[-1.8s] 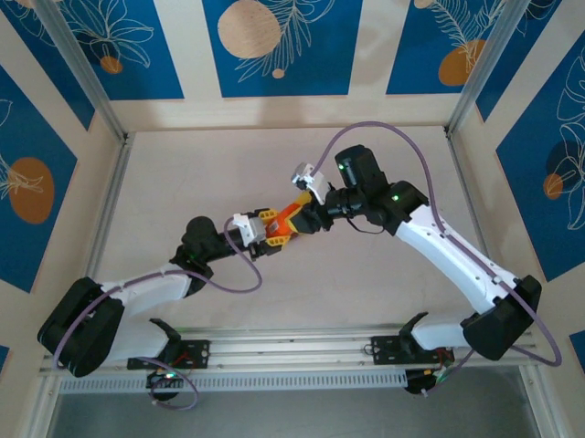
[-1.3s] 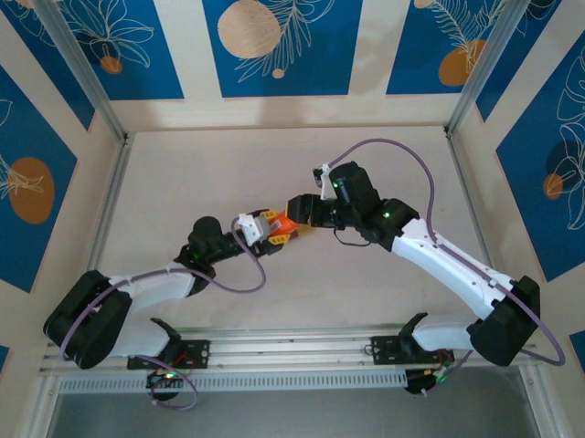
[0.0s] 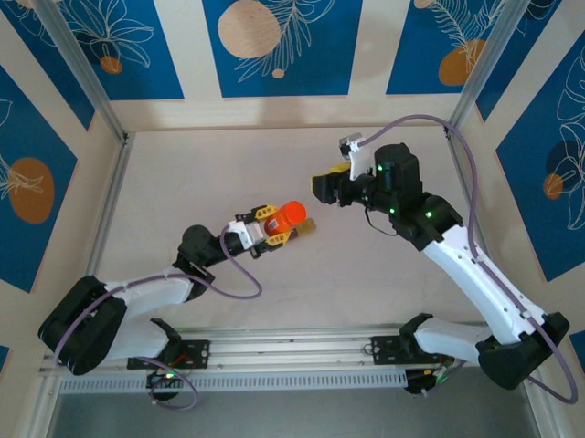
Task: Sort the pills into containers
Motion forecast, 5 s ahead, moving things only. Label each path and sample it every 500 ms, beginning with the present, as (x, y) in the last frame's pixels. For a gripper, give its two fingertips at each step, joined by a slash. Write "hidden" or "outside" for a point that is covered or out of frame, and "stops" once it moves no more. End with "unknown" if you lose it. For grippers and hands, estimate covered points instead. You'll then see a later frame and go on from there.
robot's left gripper: (281, 212)/(289, 230) (284, 217)/(291, 235) (285, 220)/(291, 238) (285, 218)/(291, 236) (280, 213)/(288, 229) (277, 208)/(287, 223) (284, 212)/(291, 229) (290, 219)/(295, 237) (291, 220)/(296, 238) (291, 219)/(296, 237) (286, 217)/(293, 233)
robot's right gripper: (313, 178)/(330, 170) (300, 230)/(301, 200) (293, 239)/(290, 211) (290, 229)/(291, 210) (286, 214)/(298, 207) (282, 208)/(299, 206) (288, 203)/(305, 188) (292, 230)/(294, 202) (292, 232)/(292, 209) (291, 227)/(292, 210) (276, 218)/(284, 205)

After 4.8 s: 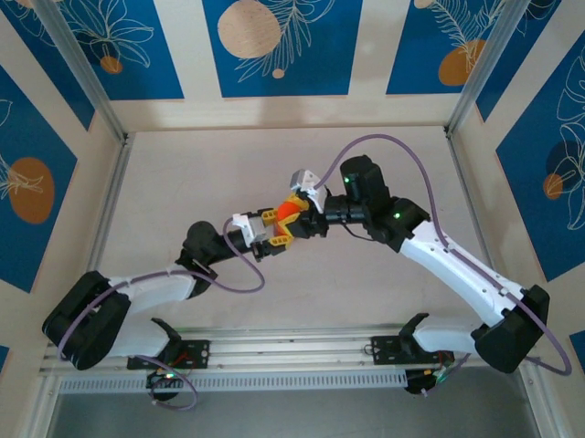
orange pill bottle: (286, 219) (283, 222) (282, 219) (284, 221) (284, 222) (284, 223) (281, 222) (283, 220) (262, 186) hidden hidden
robot's left gripper: (288, 217)/(294, 234) (285, 214)/(292, 230) (284, 211)/(291, 228) (287, 215)/(293, 232) (289, 217)/(294, 234) (290, 219)/(295, 236) (285, 217)/(291, 232) (286, 214)/(293, 229) (261, 180)/(273, 187) (248, 186)/(261, 189) (236, 196)/(249, 197)
robot's right gripper: (280, 221)/(285, 207) (278, 204)/(282, 199) (298, 215)/(311, 192) (285, 236)/(291, 208) (279, 234)/(284, 207) (283, 237)/(286, 213) (286, 222)/(286, 222) (297, 201)/(297, 200) (320, 191)/(321, 190) (313, 197)/(315, 196) (311, 198)/(312, 197)

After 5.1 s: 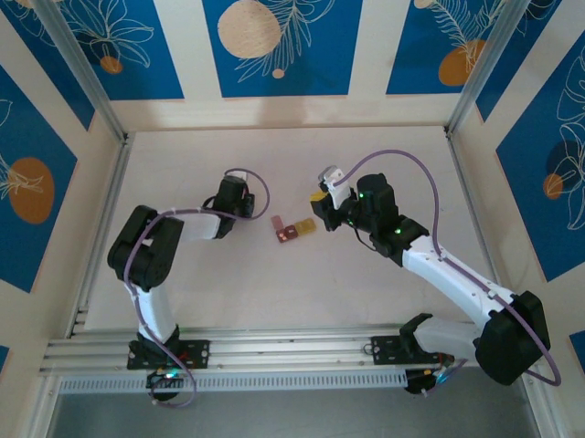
orange pill bottle: hidden hidden (253, 194) (261, 194) (261, 195) (261, 195) (260, 194) (258, 192) (255, 189) (249, 197) (243, 205)
robot's left gripper: (234, 197)/(247, 198) (230, 195)/(244, 197) (226, 187)/(243, 189) (230, 180)/(248, 183) (252, 187)/(267, 192) (259, 183)/(274, 189) (259, 186)/(274, 193) (259, 183)/(271, 190) (258, 176)/(270, 182) (245, 187)/(259, 192) (239, 198)/(252, 204)
robot's right gripper: (311, 198)/(312, 197) (308, 202)/(314, 196) (305, 209)/(312, 202) (307, 206)/(315, 200) (315, 206)/(323, 200) (315, 208)/(322, 203) (314, 210)/(322, 205) (314, 212)/(322, 207) (314, 212)/(322, 207) (312, 212)/(320, 207) (304, 215)/(312, 209)

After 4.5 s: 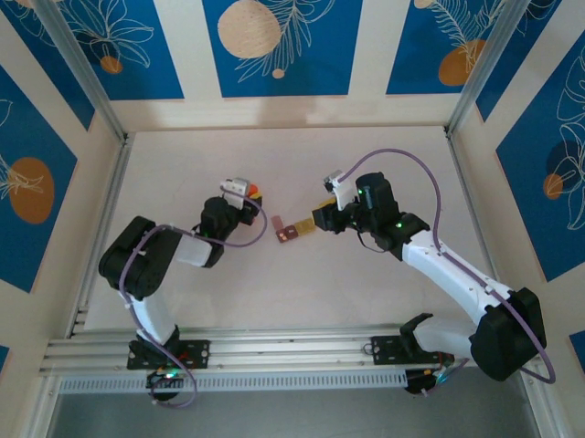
orange pill bottle: (249, 197) (243, 205) (245, 203) (245, 208) (246, 216) (244, 225) stops
robot's left gripper: (245, 188)/(258, 192) (238, 198)/(252, 204) (240, 192)/(254, 197) (240, 196)/(255, 202) (239, 204)/(255, 209) (235, 206)/(258, 214) (224, 188)/(250, 194) (246, 174)/(269, 176) (262, 189)/(280, 190) (266, 198)/(280, 198) (263, 203)/(276, 204)
robot's right gripper: (312, 212)/(320, 207) (304, 215)/(311, 209) (297, 219)/(304, 213) (297, 219)/(304, 213) (295, 220)/(303, 214) (298, 217)/(305, 211) (304, 219)/(312, 214) (310, 218)/(318, 215) (310, 222)/(322, 219) (303, 224)/(316, 221) (300, 227)/(313, 224)

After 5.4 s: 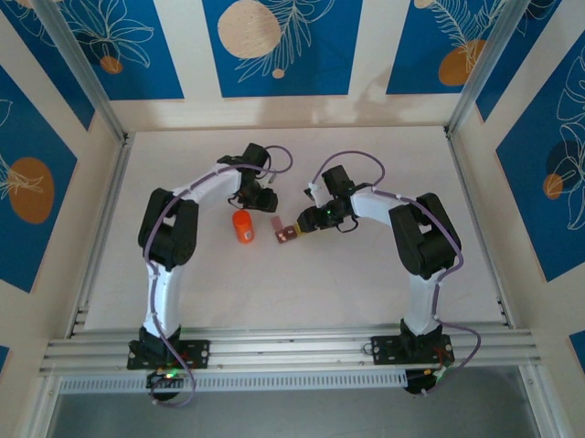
robot's left gripper: (260, 208)/(271, 210) (270, 211)/(280, 213) (275, 214)/(283, 216) (274, 215)/(283, 217) (279, 217)/(288, 218) (283, 224)/(291, 225) (282, 231)/(290, 233) (288, 234)/(296, 236) (284, 239)/(293, 241) (284, 239)/(292, 241) (287, 225)/(295, 227)

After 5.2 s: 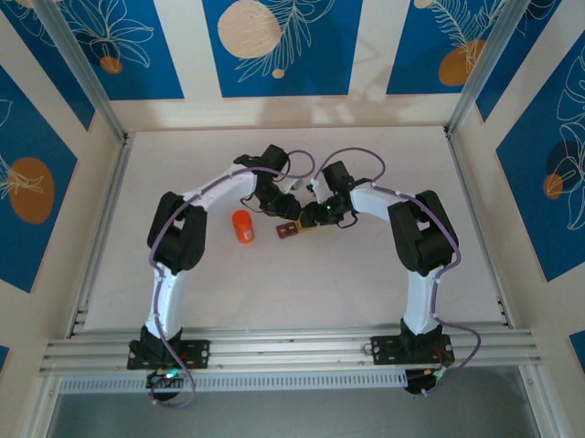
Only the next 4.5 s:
robot's left gripper: (288, 218)/(296, 220) (276, 192)/(285, 195) (221, 190)/(240, 194) (161, 206)/(190, 200) (157, 213)/(191, 209) (167, 210)/(200, 210) (171, 207)/(203, 208) stops
robot's right gripper: (303, 223)/(315, 221) (306, 212)/(319, 210) (324, 198)/(339, 195) (365, 198)/(389, 198) (384, 199)/(415, 204) (387, 201)/(416, 209) (388, 197)/(418, 204) (369, 202)/(398, 200) stops

